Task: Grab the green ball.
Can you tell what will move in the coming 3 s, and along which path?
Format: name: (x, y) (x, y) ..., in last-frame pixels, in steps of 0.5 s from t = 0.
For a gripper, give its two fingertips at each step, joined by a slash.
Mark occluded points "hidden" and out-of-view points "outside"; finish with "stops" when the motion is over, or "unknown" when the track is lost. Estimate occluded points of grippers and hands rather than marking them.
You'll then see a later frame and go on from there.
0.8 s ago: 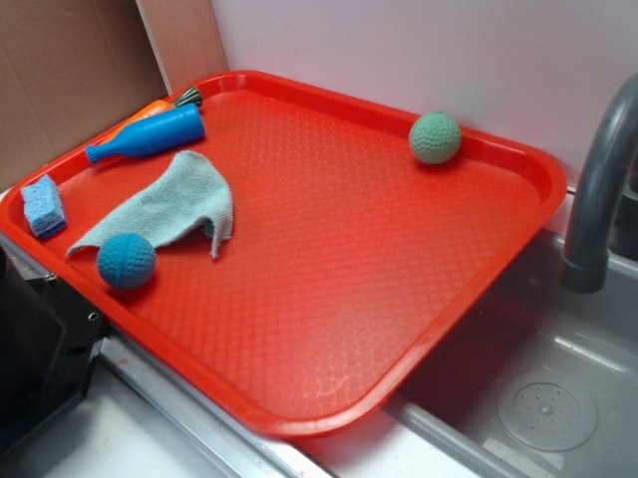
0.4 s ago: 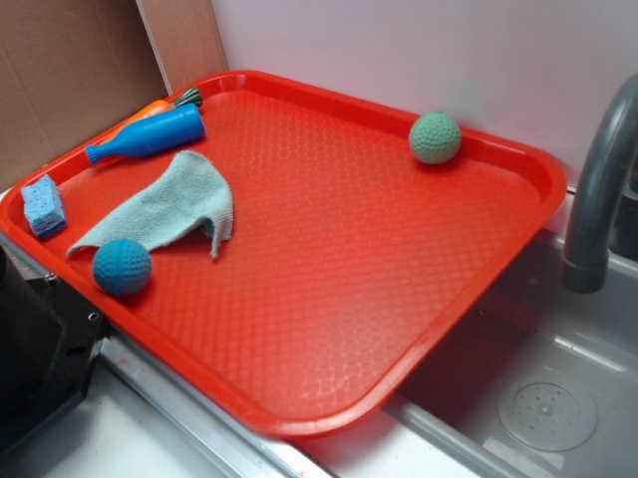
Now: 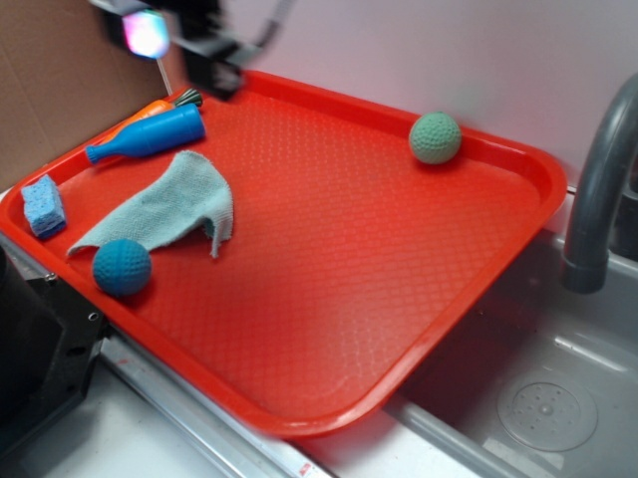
robot's right gripper: (151, 60)/(213, 90) (263, 110)/(325, 140) (263, 110)/(325, 139) (337, 117)/(396, 151) (380, 123)/(439, 156) (403, 143)/(462, 169) (418, 141)/(459, 164)

